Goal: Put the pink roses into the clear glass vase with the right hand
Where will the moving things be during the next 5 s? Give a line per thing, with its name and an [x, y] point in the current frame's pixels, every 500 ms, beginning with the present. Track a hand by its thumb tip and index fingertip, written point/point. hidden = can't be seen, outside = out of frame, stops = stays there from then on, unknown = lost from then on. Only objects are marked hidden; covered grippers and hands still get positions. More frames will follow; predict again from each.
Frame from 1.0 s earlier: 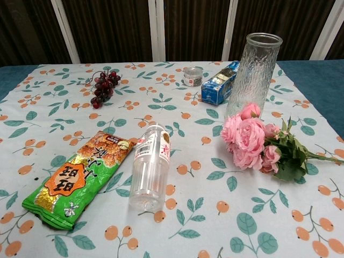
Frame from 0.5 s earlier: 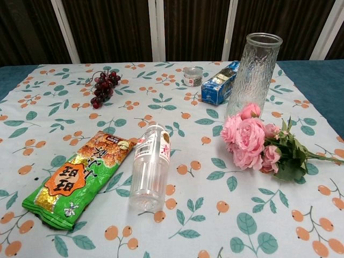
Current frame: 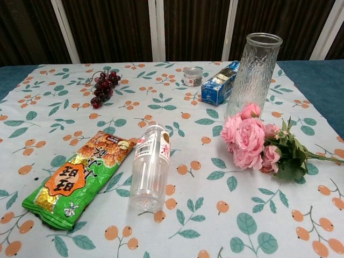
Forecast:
pink rose bouquet: [270, 145] [270, 145] [270, 144] [280, 147] [299, 120] hidden hidden [273, 15] [276, 20] [276, 16] [267, 20]
right robot hand: outside [316, 172]/[286, 111] [284, 169]/[263, 114] [280, 168]/[271, 127] [296, 143]/[299, 102] outside outside outside outside [272, 0]/[281, 0] [255, 4]/[265, 2]

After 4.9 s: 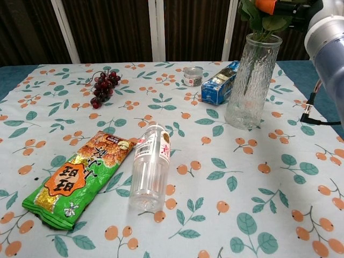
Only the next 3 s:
pink rose bouquet: [266, 19] [270, 20] [276, 20] [285, 20] [280, 23] stops
right robot hand: [255, 2]/[265, 1] [254, 12]/[266, 7] [258, 16]/[271, 10] [269, 29]/[290, 12] [273, 48]/[298, 18] [295, 67]/[309, 26] outside

